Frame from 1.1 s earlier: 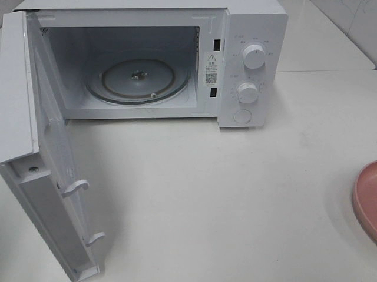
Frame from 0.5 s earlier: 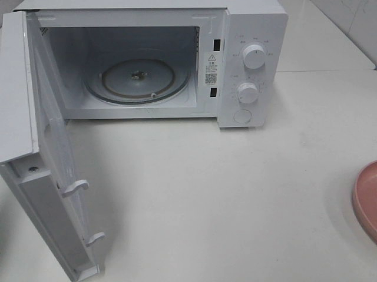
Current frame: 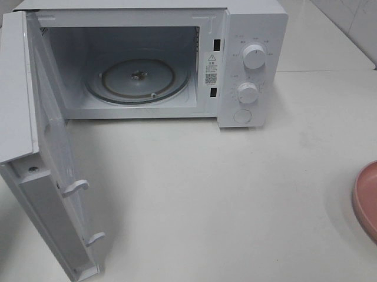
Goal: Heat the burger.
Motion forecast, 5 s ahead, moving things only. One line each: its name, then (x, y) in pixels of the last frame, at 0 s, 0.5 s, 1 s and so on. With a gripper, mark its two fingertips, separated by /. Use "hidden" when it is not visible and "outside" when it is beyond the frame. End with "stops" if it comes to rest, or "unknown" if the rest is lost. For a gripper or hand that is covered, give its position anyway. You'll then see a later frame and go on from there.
white microwave door: (44, 144) (73, 134) (100, 108) (121, 84) (121, 73) (121, 71) stops
black robot gripper: outside (36, 107)/(37, 142) (75, 96)/(83, 125) (114, 83)/(130, 107) (152, 68)/(175, 88) (185, 65)/(210, 83) (203, 66)/(227, 83) (217, 70)/(241, 89) (214, 155)/(235, 147) (89, 153)/(139, 164) outside

